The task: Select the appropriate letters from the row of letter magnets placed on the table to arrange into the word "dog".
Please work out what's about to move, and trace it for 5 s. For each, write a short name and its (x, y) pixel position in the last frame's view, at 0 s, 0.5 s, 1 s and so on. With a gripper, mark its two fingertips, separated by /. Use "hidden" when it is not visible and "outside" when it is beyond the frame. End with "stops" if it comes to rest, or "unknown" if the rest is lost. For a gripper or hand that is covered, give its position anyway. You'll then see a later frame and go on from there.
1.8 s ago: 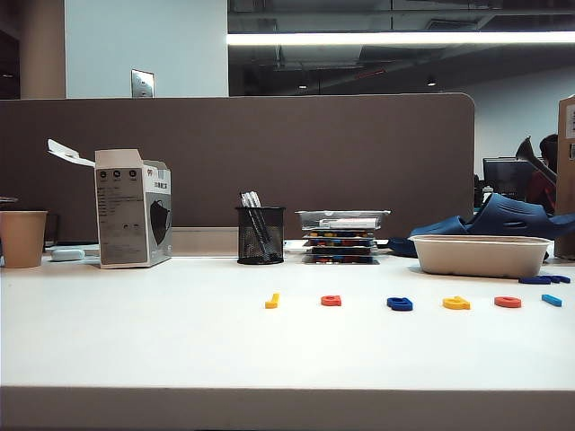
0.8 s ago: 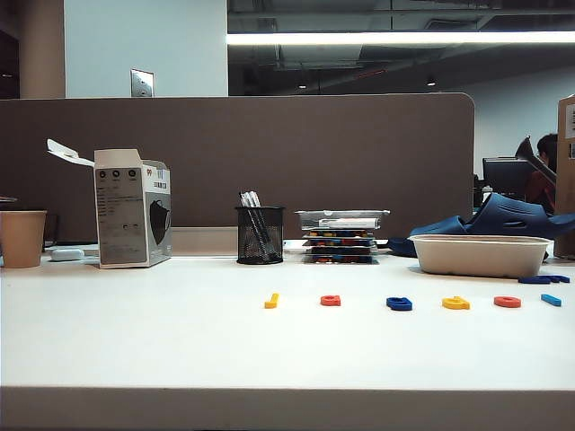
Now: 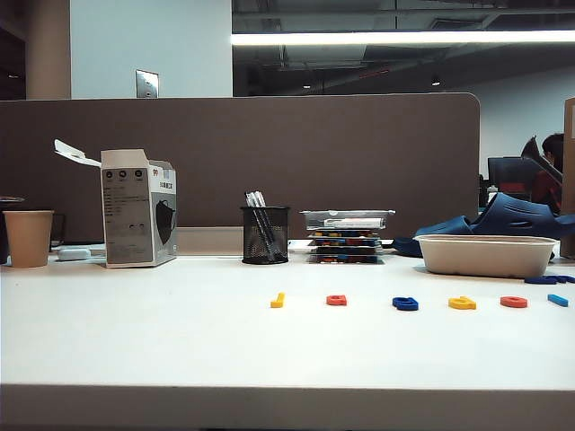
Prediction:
robot's right gripper: outside outside outside outside outside outside outside outside outside (568, 76)/(570, 76) (479, 155)/(493, 157)

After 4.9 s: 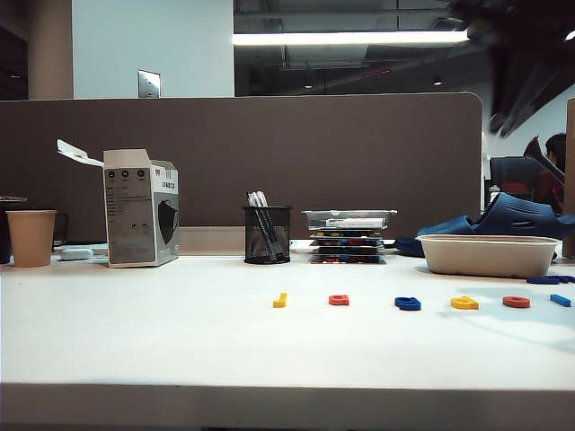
yellow letter d magnet: (464, 304) (464, 304) (464, 304) (464, 304) (464, 304) (464, 304) (465, 304) (468, 304) (468, 304) (463, 281) (432, 271)
robot's right gripper: (491, 137)/(501, 139) (457, 216)/(508, 222) (449, 260)/(499, 263) (440, 284)/(490, 287) (439, 303)/(489, 304) (441, 304)/(488, 305) (454, 305)/(480, 305) (458, 304)/(473, 305) (458, 304)/(473, 305) (457, 281)/(472, 282) (424, 267)/(439, 269)

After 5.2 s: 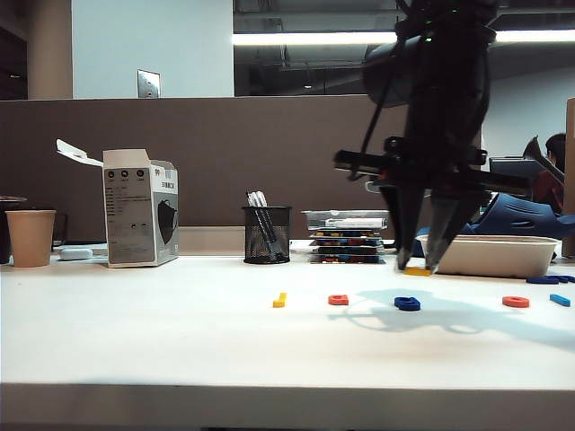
yellow letter d magnet: (416, 271) (368, 280) (349, 320) (343, 326) stops
robot's right gripper: (405, 268)/(422, 270) (352, 269)/(368, 271) (337, 319)/(355, 321) (328, 324)/(365, 327) (327, 322)/(368, 326) (317, 264)/(353, 270) (385, 234)/(418, 237) (471, 231)/(506, 230) (486, 266)/(521, 266) (496, 268)/(530, 270) (498, 299)/(546, 302)

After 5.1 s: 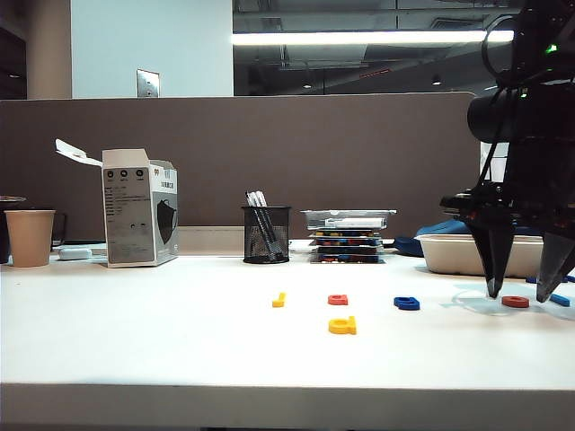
red letter o magnet: (516, 302) (516, 302) (516, 302) (516, 302) (516, 302) (517, 302) (521, 302) (526, 303) (517, 281) (466, 260) (420, 255)
robot's right gripper: (495, 296)/(542, 300) (494, 295)/(540, 298) (494, 300)/(541, 303) (495, 300)/(541, 303) (502, 301)/(539, 303) (502, 301)/(539, 303) (511, 302)/(531, 303) (512, 302)/(532, 303) (508, 281)/(528, 282) (468, 247)/(489, 249) (407, 250)/(429, 252)

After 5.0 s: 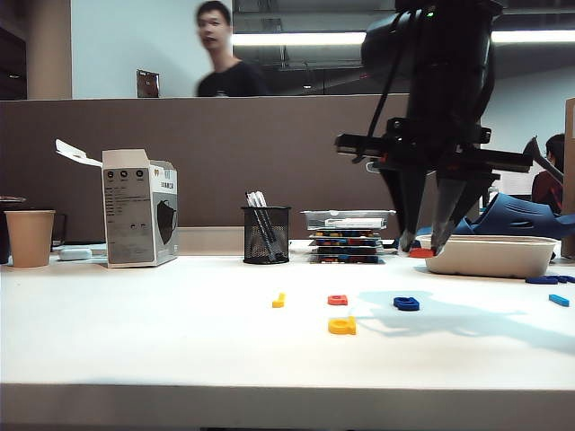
red letter o magnet: (420, 253) (403, 301) (405, 328) stops
robot's right gripper: (409, 250)/(431, 252) (384, 295)/(407, 296) (392, 325)/(419, 327) (378, 323)/(426, 326) (354, 248)/(396, 250) (378, 238)/(418, 240) (387, 290)/(427, 290) (387, 303)/(427, 302) (388, 303)/(424, 302) (392, 303)/(418, 302) (395, 302)/(415, 302)

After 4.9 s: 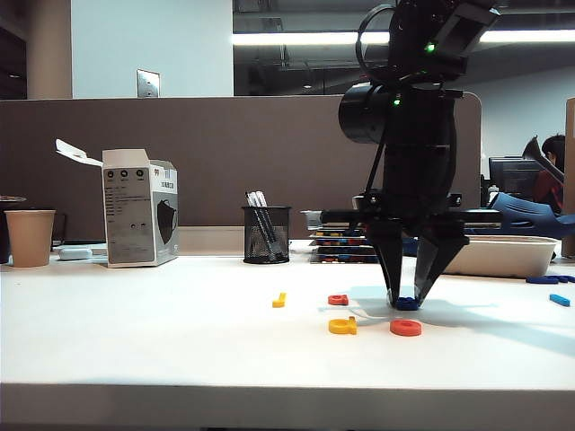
dark blue letter g magnet: (407, 304) (407, 304) (413, 274) (435, 252) (464, 257) (460, 274) (461, 309) (461, 325) stops
robot's right gripper: (395, 303)/(416, 302) (396, 302)/(414, 302) (400, 280)/(419, 280) (433, 248)/(453, 247) (464, 260)/(486, 259) (440, 261)/(462, 263) (452, 306)/(476, 309) (449, 326)/(473, 329) (440, 325)/(480, 330) (452, 321)/(495, 326) (415, 191)/(452, 197)

